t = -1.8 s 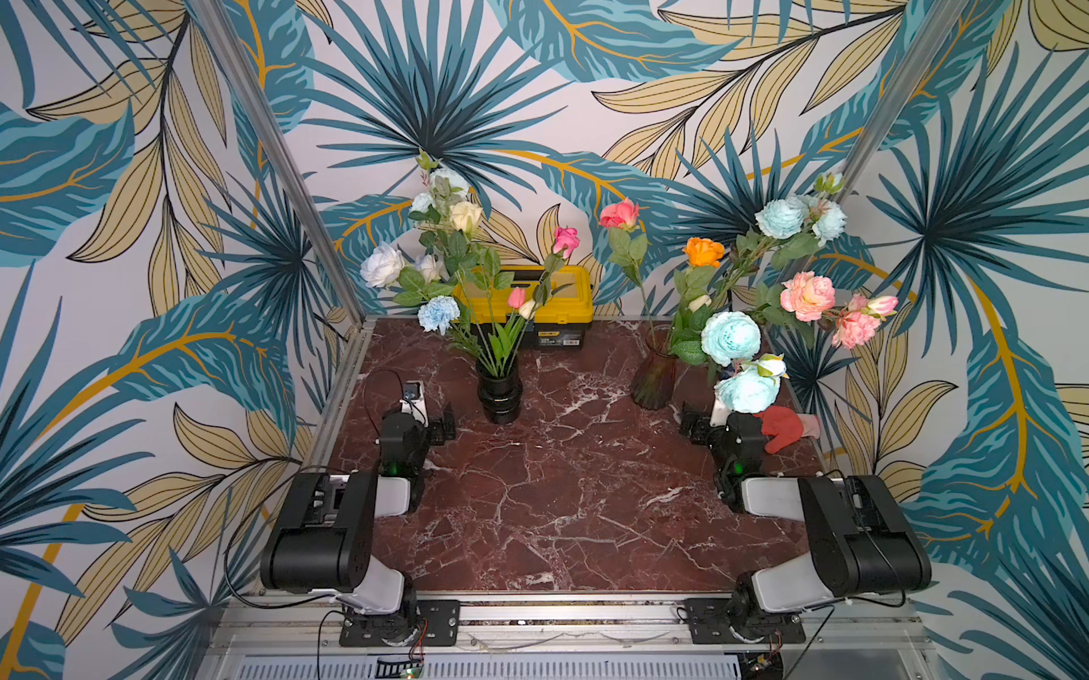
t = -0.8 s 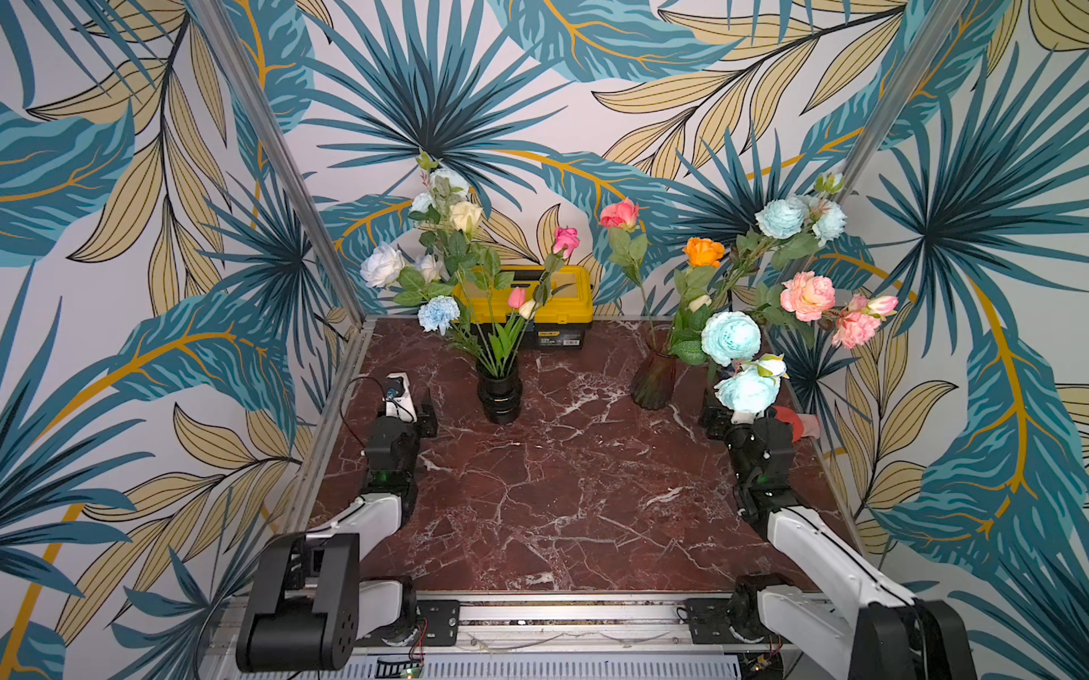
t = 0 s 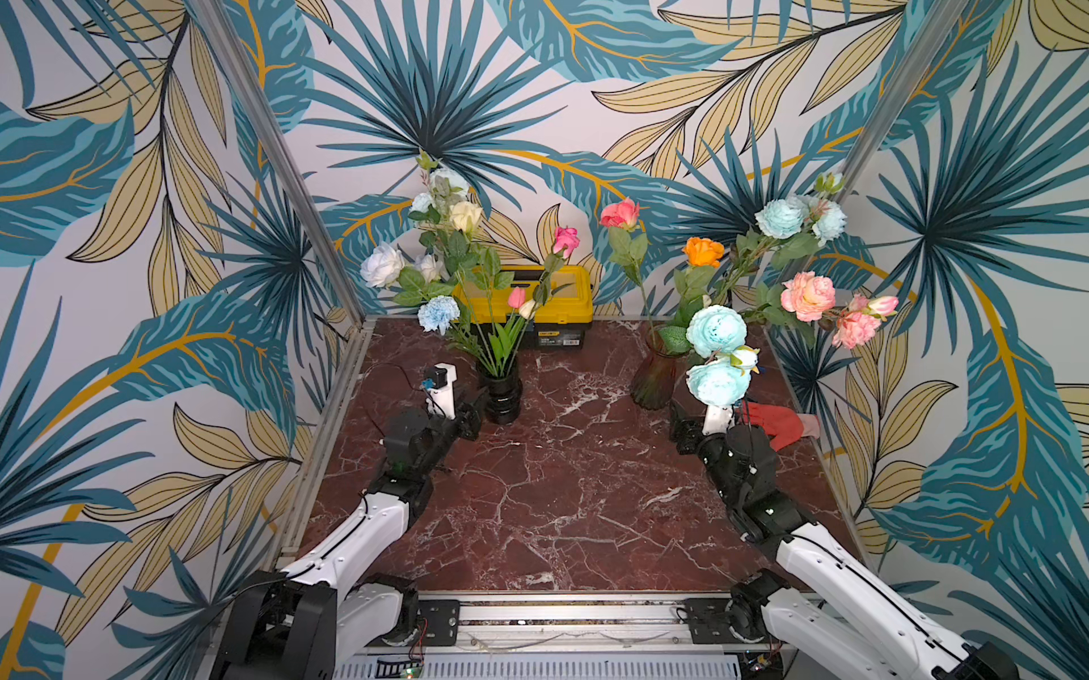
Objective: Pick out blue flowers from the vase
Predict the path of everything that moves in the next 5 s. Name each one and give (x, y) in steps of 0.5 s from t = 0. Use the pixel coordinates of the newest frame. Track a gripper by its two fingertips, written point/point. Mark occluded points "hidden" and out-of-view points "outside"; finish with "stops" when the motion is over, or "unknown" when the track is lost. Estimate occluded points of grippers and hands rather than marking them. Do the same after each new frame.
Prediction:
light blue peony stem: (708, 355) (713, 357) (703, 355) (704, 331) (706, 320) (712, 314) (736, 276) (756, 260) (796, 259) (739, 277) (711, 288)
left gripper: (480, 388)/(485, 396) (514, 396)/(517, 405) (516, 396)/(519, 405) (516, 395)/(519, 404) (516, 394)/(519, 403) (517, 390)/(521, 399) (522, 383)/(525, 392) (536, 375)/(546, 388) (564, 368)/(575, 381) (599, 385)/(605, 395) (614, 388)/(619, 397)
right gripper: (679, 401)/(669, 408) (687, 376)/(676, 382) (696, 365)/(684, 371) (688, 350)/(679, 355) (684, 341)/(677, 346) (687, 337)/(682, 341) (702, 297)/(697, 300) (708, 284)/(702, 287) (721, 282)/(716, 286) (679, 317)/(675, 322) (648, 328)/(645, 333)

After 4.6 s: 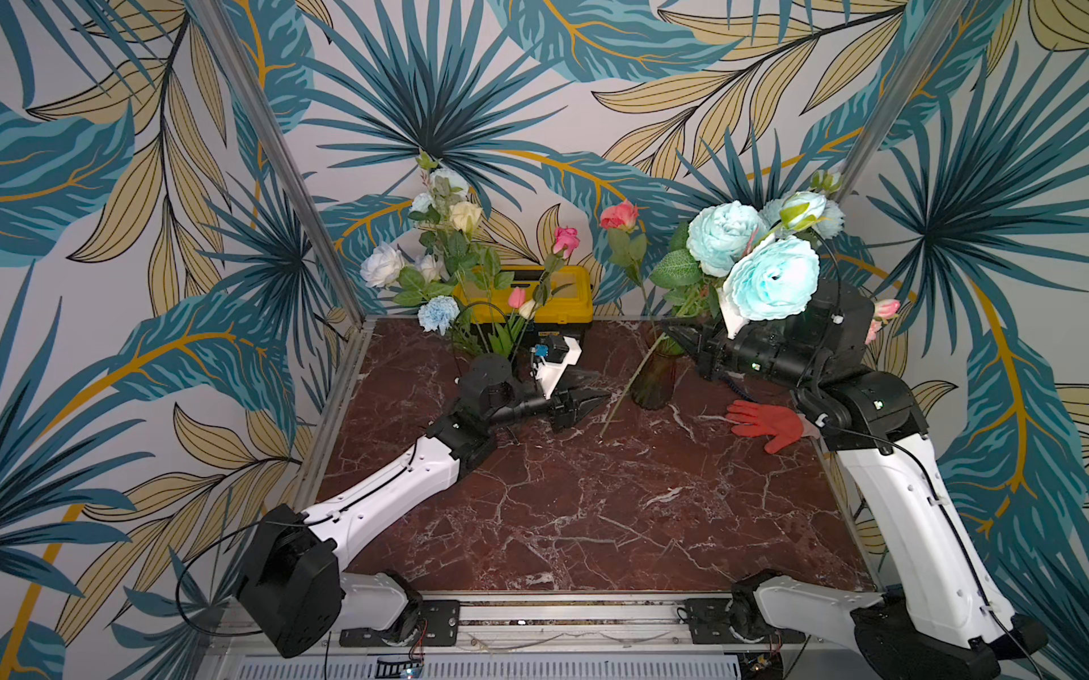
light blue peony stem: (721, 282) (708, 289) (689, 296) (683, 300) (671, 291) (640, 335) (630, 409) (624, 437) (619, 436) stops
left gripper: (606, 389)/(611, 399) (616, 388)/(621, 396) (614, 386)/(619, 394) (614, 380)/(618, 384) (606, 376)/(609, 380) (573, 403)/(576, 408) (574, 440)/(578, 445) (590, 438)/(593, 443) (595, 430)/(597, 440) (596, 419)/(598, 434) (596, 394)/(601, 410)
right gripper: (667, 326)/(664, 331) (643, 328)/(640, 333) (633, 337)/(630, 342) (632, 339)/(625, 347) (634, 354)/(626, 365) (669, 383)/(659, 397) (683, 381)/(673, 396) (666, 379)/(656, 390) (653, 376)/(643, 386) (659, 375)/(649, 385) (697, 382)/(685, 391)

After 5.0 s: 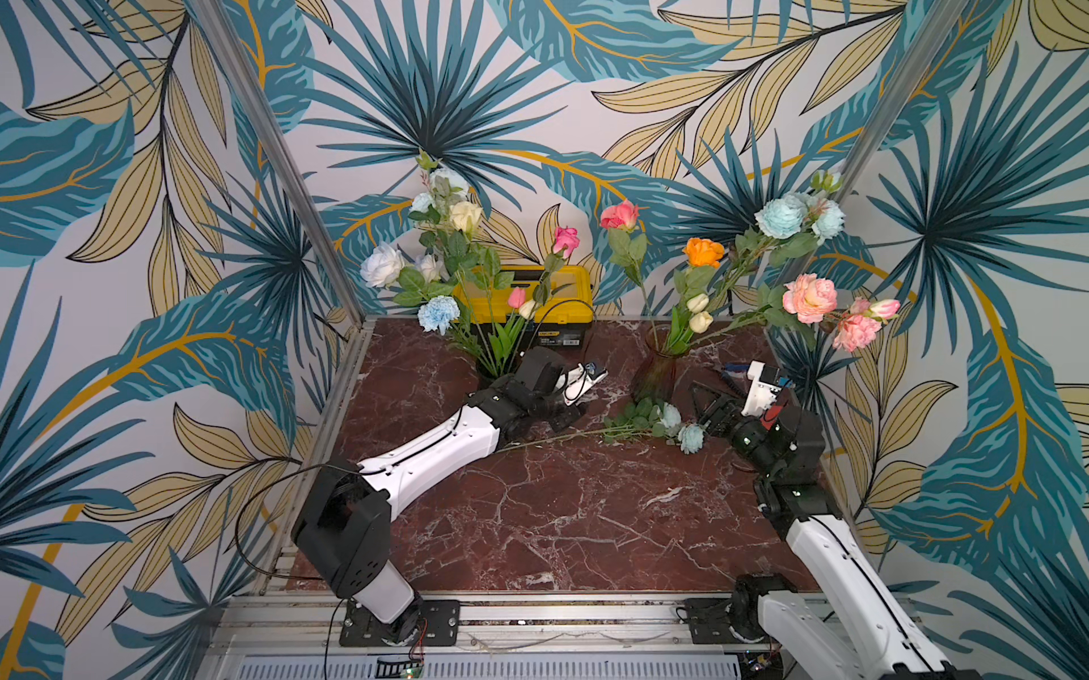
blue carnation: (458, 338) (458, 338) (458, 338) (458, 338) (458, 338) (458, 338) (457, 340) (459, 338) (465, 330) (472, 311) (480, 291)
left gripper: (596, 393)/(601, 408) (606, 376)/(613, 384) (613, 355)/(621, 362) (552, 380)/(563, 387) (465, 391)/(478, 398) (447, 379)/(462, 384) (449, 362)/(464, 367) (453, 356)/(469, 361) (454, 355)/(470, 360) (455, 357)/(471, 362) (464, 362)/(479, 368)
right gripper: (699, 382)/(687, 391) (698, 379)/(686, 386) (681, 401)/(669, 411) (627, 375)/(615, 385) (546, 348)/(536, 360) (490, 343)/(481, 355) (470, 339)/(462, 351) (467, 340)/(462, 348) (469, 339)/(466, 345) (479, 328)/(476, 333) (492, 318)/(488, 323)

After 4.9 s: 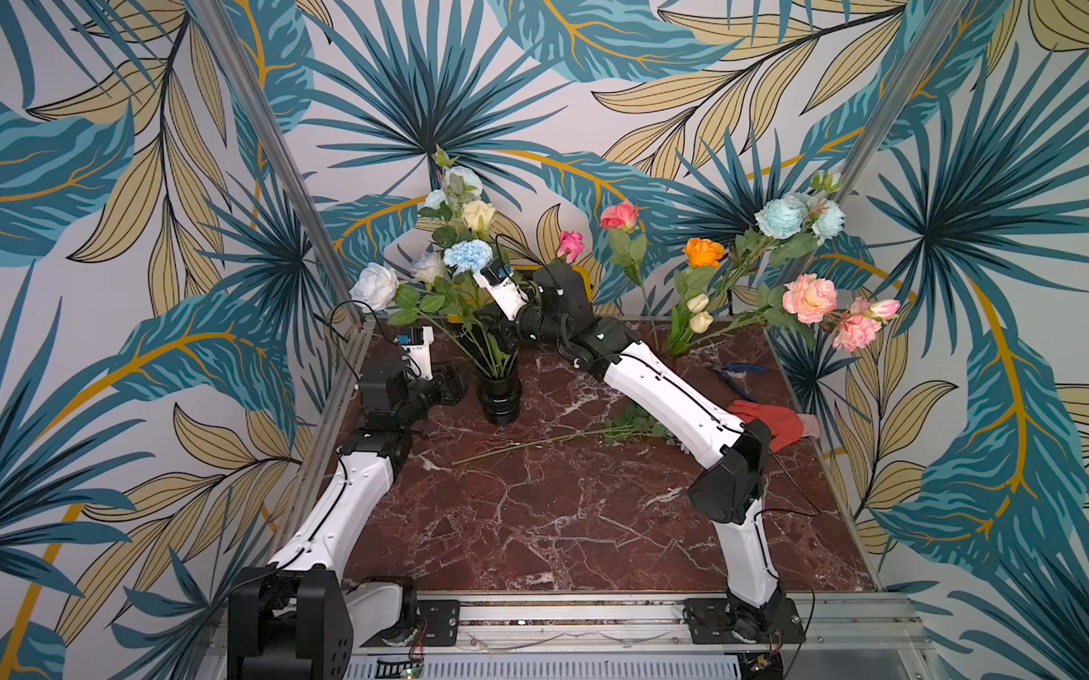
blue carnation: (478, 291) (487, 293) (496, 295) (502, 301) (500, 309) (551, 362) (610, 430) (616, 440) stops
left gripper: (459, 362)/(475, 367) (476, 362)/(491, 369) (493, 362)/(508, 370) (514, 355)/(525, 363) (517, 356)/(523, 361) (540, 398)/(544, 402) (580, 441)/(583, 447) (604, 437)/(605, 442) (610, 428)/(612, 442) (604, 425)/(607, 440) (579, 424)/(585, 439)
right gripper: (490, 316)/(487, 321) (497, 321)/(493, 326) (503, 326)/(500, 331) (508, 326)/(503, 334) (543, 346)/(535, 356) (624, 361)/(614, 371) (686, 363)/(674, 372) (683, 362)/(671, 372) (661, 369)/(649, 379) (645, 371)/(634, 381) (623, 369)/(613, 379)

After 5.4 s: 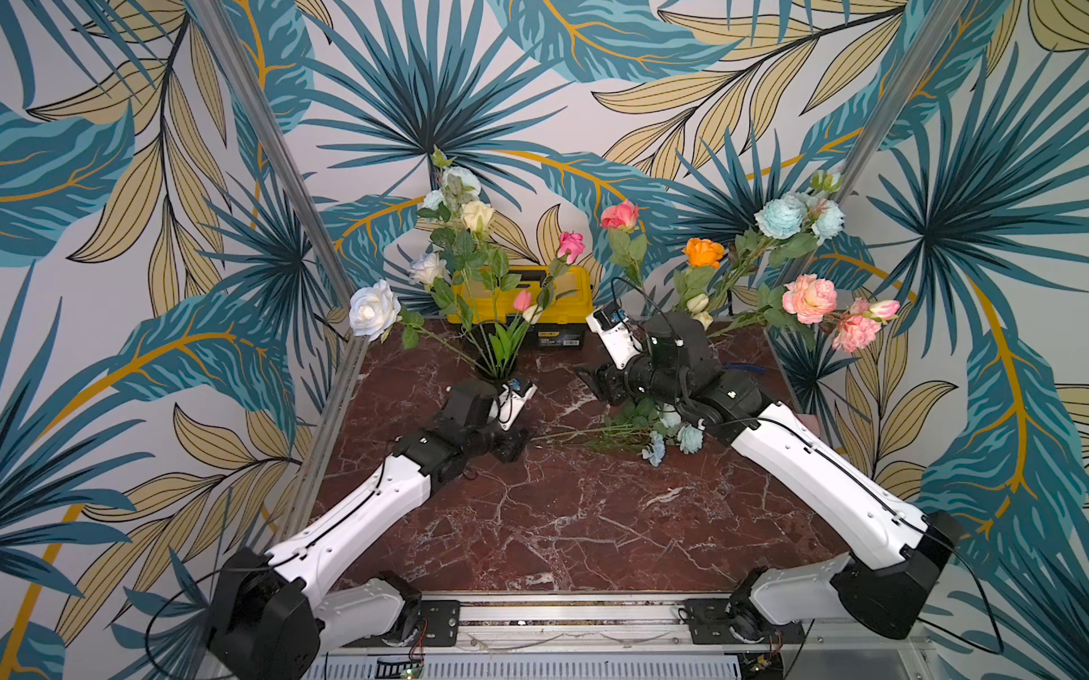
pale blue rose: (412, 330) (412, 330) (412, 330) (412, 327) (416, 315) (434, 281) (445, 258) (489, 256) (548, 293) (560, 286) (560, 289)
left gripper: (529, 427)/(536, 439) (461, 419)/(472, 429) (451, 409)/(464, 417) (448, 403)/(462, 410) (450, 405)/(463, 411) (453, 402)/(466, 409) (463, 395)/(477, 402) (494, 386)/(507, 395) (545, 397)/(554, 410) (572, 389)/(578, 401) (575, 388)/(578, 393)
right gripper: (585, 365)/(575, 376) (507, 346)/(497, 358) (478, 345)/(469, 357) (460, 346)/(453, 356) (456, 346)/(451, 352) (464, 334)/(461, 339) (472, 319)/(469, 324) (510, 324)/(507, 329) (552, 364)/(548, 369) stops

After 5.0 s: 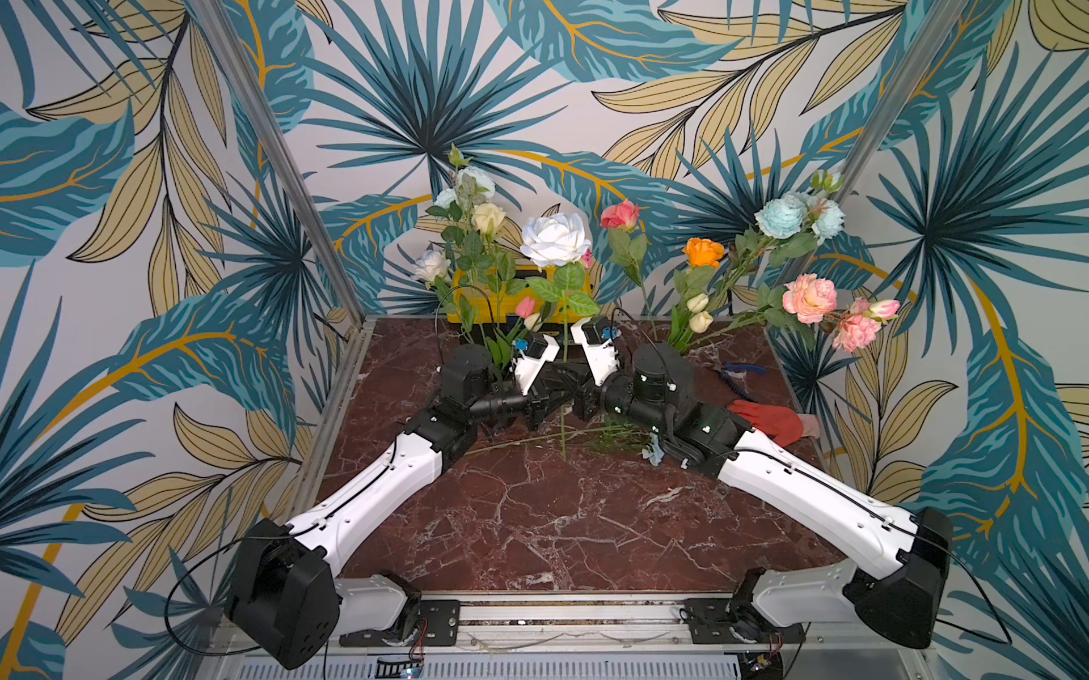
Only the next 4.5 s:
pale blue rose: (560, 289) (551, 292) (616, 374) (638, 433) (635, 439) (628, 433) stops
left gripper: (575, 388)/(578, 393) (565, 389)/(568, 394) (563, 432)/(567, 437) (599, 446)/(601, 451) (602, 441)/(603, 447) (597, 433)/(599, 442) (594, 428)/(598, 443) (567, 425)/(573, 438) (496, 401)/(508, 410) (460, 364)/(474, 371)
right gripper: (556, 362)/(551, 372) (582, 362)/(573, 374) (674, 354)/(662, 364) (688, 358)/(677, 366) (681, 355)/(669, 365) (668, 353)/(656, 363) (650, 357)/(638, 367) (629, 360)/(617, 371) (573, 370)/(563, 381) (546, 376)/(537, 386)

